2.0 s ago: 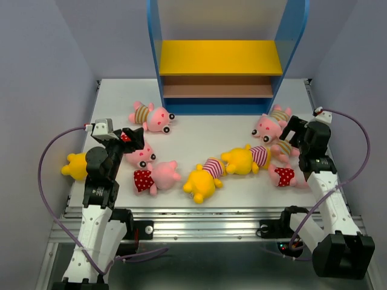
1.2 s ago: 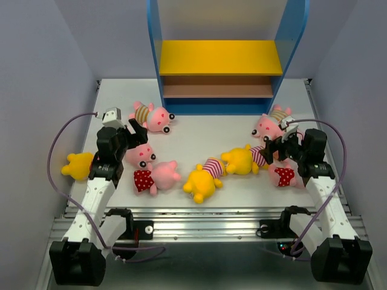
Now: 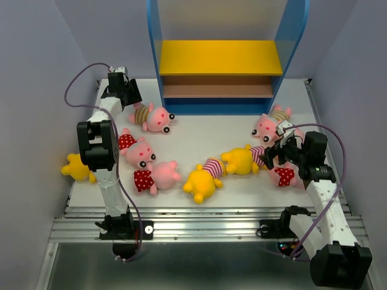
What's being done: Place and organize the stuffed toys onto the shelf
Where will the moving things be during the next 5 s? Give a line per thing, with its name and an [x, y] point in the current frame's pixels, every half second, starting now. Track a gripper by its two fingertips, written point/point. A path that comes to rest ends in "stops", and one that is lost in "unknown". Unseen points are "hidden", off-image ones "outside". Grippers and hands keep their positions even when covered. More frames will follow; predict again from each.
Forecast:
pink plush with orange-striped shirt: [153, 118] [154, 118] [158, 124] [165, 133] [179, 135] [189, 126] [195, 117] [192, 113] [193, 111] [194, 109] [195, 107]
robot's left gripper: [129, 101]/[140, 98] [137, 106]/[143, 105] [143, 115]/[143, 115] [149, 120]/[149, 120] [164, 121]/[164, 121] [174, 113]/[174, 113] [176, 113]/[176, 113] [174, 110]/[174, 110] [175, 107]/[175, 107] [177, 107]/[177, 107] [178, 105]/[178, 105]

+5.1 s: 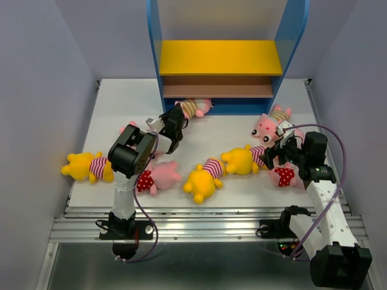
pink plush with orange-striped shirt: [195, 106] [198, 107] [199, 108] [200, 109] [200, 109] [200, 108] [200, 106] [200, 106] [201, 106] [197, 107] [184, 105]
robot's left gripper: [179, 105]/[179, 104] [183, 111]/[179, 103] [179, 115]/[176, 106] [175, 122]/[179, 113] [181, 118]/[192, 115] [182, 123]/[193, 121] [187, 120]/[197, 118] [189, 118]/[198, 113] [192, 114]/[195, 112] [190, 117]/[190, 117] [180, 115]/[180, 115]

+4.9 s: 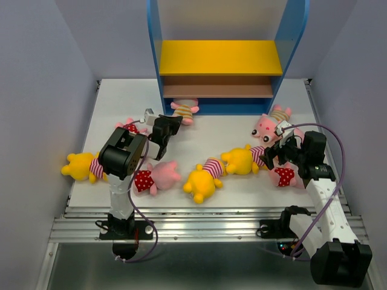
pink plush with orange-striped shirt: [185, 108] [182, 98] stops
pink plush with orange-striped shirt: [288, 143] [288, 143] [288, 143] [288, 143] [288, 143] [288, 143] [288, 143] [288, 143] [288, 143] [289, 139] [295, 130]
robot's left gripper: [181, 117]/[181, 117] [179, 105]/[179, 105] [180, 108]/[180, 108] [180, 112]/[181, 103] [179, 121]/[181, 108] [177, 122]/[181, 110] [156, 116]/[169, 112] [140, 128]/[160, 131] [137, 129]/[158, 133] [137, 129]/[157, 133] [150, 129]/[168, 138]
robot's right gripper: [259, 156]/[274, 142] [259, 156]/[274, 142] [259, 156]/[274, 142] [259, 156]/[274, 142] [259, 155]/[274, 142] [259, 156]/[274, 142] [257, 157]/[271, 144] [271, 137]/[289, 129] [290, 136]/[309, 141] [292, 134]/[299, 137] [302, 132]/[302, 132]

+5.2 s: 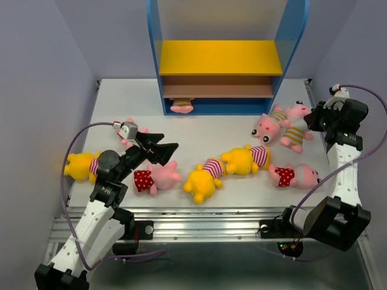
pink plush with orange-striped shirt: [297, 126] [272, 129] [264, 132] [264, 133] [264, 131] [252, 129] [222, 124] [216, 123] [214, 120] [213, 110] [213, 103]
robot's left gripper: [164, 134]/[178, 143] [208, 147]/[219, 149] [242, 148]/[256, 148] [247, 153]/[262, 152] [251, 152]/[259, 151] [251, 150]/[251, 150] [219, 141]/[219, 141] [207, 138]/[207, 138] [212, 131]/[212, 131] [212, 117]/[212, 117] [211, 113]/[211, 113]
robot's right gripper: [305, 117]/[305, 117] [278, 119]/[278, 119] [268, 121]/[268, 121] [268, 123]/[268, 123] [268, 122]/[268, 122] [263, 122]/[272, 122] [260, 127]/[275, 122] [256, 139]/[269, 131] stops

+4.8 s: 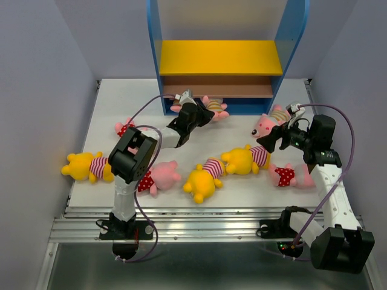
pink plush with orange-striped shirt: [214, 104] [212, 101] [210, 99] [210, 98] stops
robot's left gripper: [213, 113]/[213, 113] [209, 111]/[209, 111] [208, 109]/[208, 109] [205, 107]/[207, 106] [202, 109]/[210, 106] [199, 113]/[208, 110] [196, 117]/[205, 114] [178, 118]/[190, 118] [144, 138]/[158, 135] [142, 143]/[156, 141] [140, 143]/[155, 141]
robot's right gripper: [256, 139]/[271, 130] [256, 139]/[271, 130] [256, 139]/[271, 130] [256, 139]/[270, 130] [256, 139]/[271, 130] [256, 139]/[270, 130] [256, 139]/[271, 130] [255, 143]/[268, 132] [255, 147]/[267, 136] [266, 136]/[284, 136] [265, 121]/[281, 129]

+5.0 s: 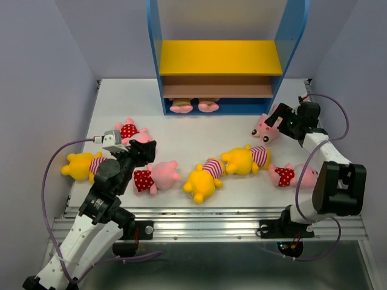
pink plush with orange-striped shirt: [272, 125] [271, 125] [276, 115] [262, 112] [241, 149] [232, 168] [231, 173] [230, 176] [229, 177] [227, 173] [221, 149]
robot's left gripper: [140, 143]/[155, 141] [145, 147]/[159, 145] [169, 152]/[179, 154] [180, 146]/[190, 151] [195, 141]/[205, 151] [204, 149]/[212, 162] [211, 156]/[218, 168] [210, 156]/[219, 167] [218, 168]/[218, 168] [212, 168]/[212, 168] [201, 148]/[201, 148]
robot's right gripper: [265, 121]/[281, 129] [267, 123]/[278, 131] [276, 121]/[277, 122] [270, 117]/[271, 116] [246, 156]/[245, 154] [239, 168]/[239, 166] [238, 175]/[237, 173] [238, 176]/[238, 174] [239, 178]/[239, 176] [238, 175]/[240, 154] [251, 130]/[271, 118]

